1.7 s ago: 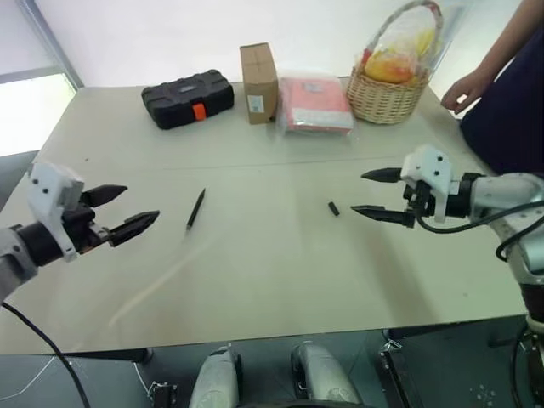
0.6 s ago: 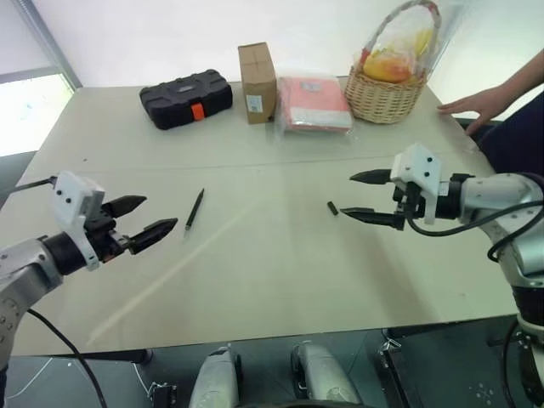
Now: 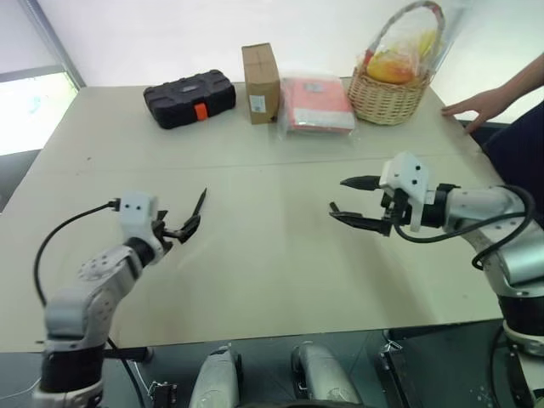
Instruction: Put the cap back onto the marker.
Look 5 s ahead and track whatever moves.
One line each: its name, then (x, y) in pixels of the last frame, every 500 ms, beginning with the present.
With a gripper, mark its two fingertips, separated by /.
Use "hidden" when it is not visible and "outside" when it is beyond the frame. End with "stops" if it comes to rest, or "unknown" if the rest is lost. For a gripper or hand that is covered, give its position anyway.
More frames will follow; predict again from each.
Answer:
black marker: (196, 209) (196, 209) (196, 209) (194, 209) (195, 208) (209, 205) (207, 203) (218, 205) (237, 209) (255, 213) (259, 214)
small black marker cap: (333, 208) (333, 208) (333, 208) (333, 208) (333, 208) (333, 208) (333, 208) (326, 208) (313, 209) (300, 209) (297, 210)
left gripper: (168, 210)/(201, 215) (173, 211)/(204, 215) (178, 212)/(207, 215) (184, 212)/(200, 215) (191, 212)/(196, 214) (201, 211)/(206, 214) (201, 209)/(206, 212) (210, 209)/(215, 213) (227, 211)/(229, 216) (243, 213)/(244, 218) (247, 213)/(248, 219)
right gripper: (339, 183)/(328, 213) (337, 185)/(325, 215) (335, 187)/(323, 217) (334, 187)/(321, 218) (334, 188)/(320, 215) (340, 195)/(320, 206) (342, 207)/(323, 210) (332, 208)/(319, 211) (317, 207)/(310, 212) (301, 206)/(300, 213) (298, 207)/(298, 215)

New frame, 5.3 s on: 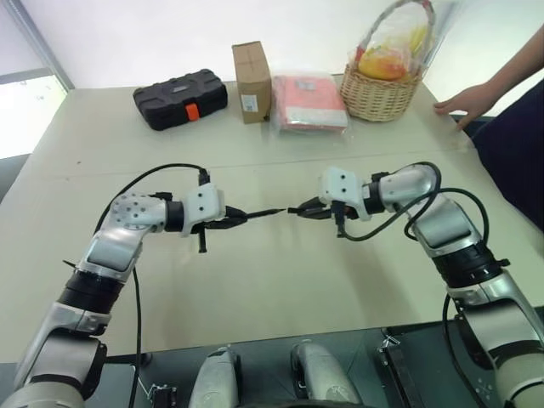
black marker: (259, 214) (259, 214) (258, 215) (258, 218) (259, 221) (258, 224) (257, 227) (256, 224) stops
small black marker cap: (297, 211) (294, 212) (293, 212) (292, 212) (290, 217) (286, 222) (279, 225) (277, 223) (280, 223) stops
left gripper: (247, 213)/(248, 219) (248, 214)/(249, 219) (247, 215)/(248, 220) (247, 218)/(248, 224) (247, 220)/(247, 226) (246, 222)/(246, 227) (245, 224)/(245, 230) (244, 222)/(244, 228) stops
right gripper: (298, 207)/(298, 215) (295, 209)/(295, 217) (294, 209)/(293, 216) (293, 209)/(292, 217) (291, 213)/(290, 220) (287, 217)/(286, 224) (282, 221)/(282, 228) (280, 219)/(280, 226) (283, 220)/(283, 226) stops

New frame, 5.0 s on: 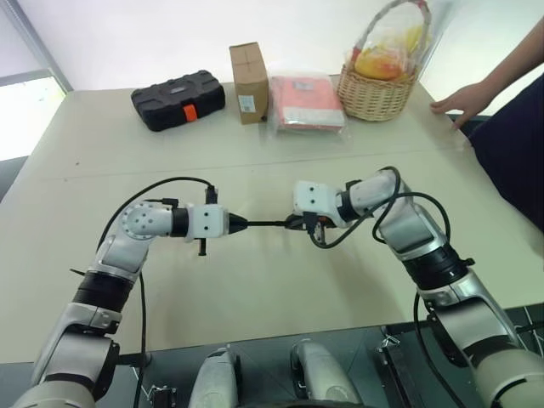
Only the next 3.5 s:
black marker: (260, 224) (259, 224) (260, 226) (261, 226) (251, 218) (183, 202) (147, 228) (145, 233)
small black marker cap: (282, 224) (280, 225) (280, 227) (281, 225) (271, 212) (193, 184) (152, 212) (149, 218)
left gripper: (248, 221)/(248, 227) (247, 222)/(247, 227) (249, 223)/(249, 229) (250, 224)/(250, 229) (237, 219)/(239, 224) (176, 212)/(181, 216) (138, 239)/(153, 241) (126, 241)/(156, 244)
right gripper: (285, 220)/(285, 228) (284, 222)/(284, 229) (282, 224)/(282, 230) (283, 222)/(283, 229) (303, 202)/(301, 229) (298, 184)/(292, 212) (293, 186)/(286, 214) (291, 189)/(285, 217)

